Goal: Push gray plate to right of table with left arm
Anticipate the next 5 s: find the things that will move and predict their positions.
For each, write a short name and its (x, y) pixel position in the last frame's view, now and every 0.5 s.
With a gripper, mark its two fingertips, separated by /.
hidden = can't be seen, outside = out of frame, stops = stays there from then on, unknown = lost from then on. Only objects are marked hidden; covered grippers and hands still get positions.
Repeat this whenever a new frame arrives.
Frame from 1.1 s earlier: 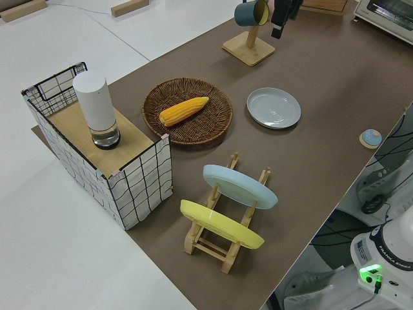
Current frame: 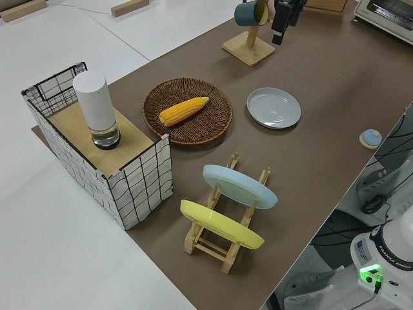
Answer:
gray plate: (274, 108) (274, 108) (274, 108) (274, 108) (274, 108) (277, 109) (280, 109) (286, 107) (293, 100) (301, 93) (310, 88)
black robot gripper: (276, 43)/(292, 25) (272, 67)/(287, 49) (268, 90)/(282, 72) (265, 112)/(278, 94) (265, 127)/(277, 109) (267, 127)/(275, 115) (269, 127)/(274, 120) (275, 124)/(277, 120) (285, 117)/(287, 113) (294, 110)/(297, 107) (305, 105)/(307, 102)

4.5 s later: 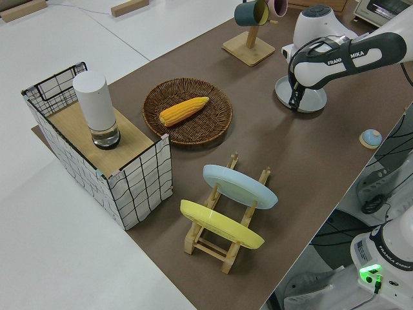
gray plate: (301, 94) (310, 88) (319, 83) (328, 77) (337, 70) (339, 68) (342, 67) stops
black robot gripper: (294, 110)/(296, 107) (304, 105)/(307, 102) (315, 100)/(317, 97) (325, 94)/(327, 91) (335, 87)/(337, 83) (341, 88)/(346, 80) (348, 89)/(354, 78) (352, 90)/(361, 75) (324, 88)/(334, 71) (300, 83)/(312, 65) (283, 74)/(297, 57)

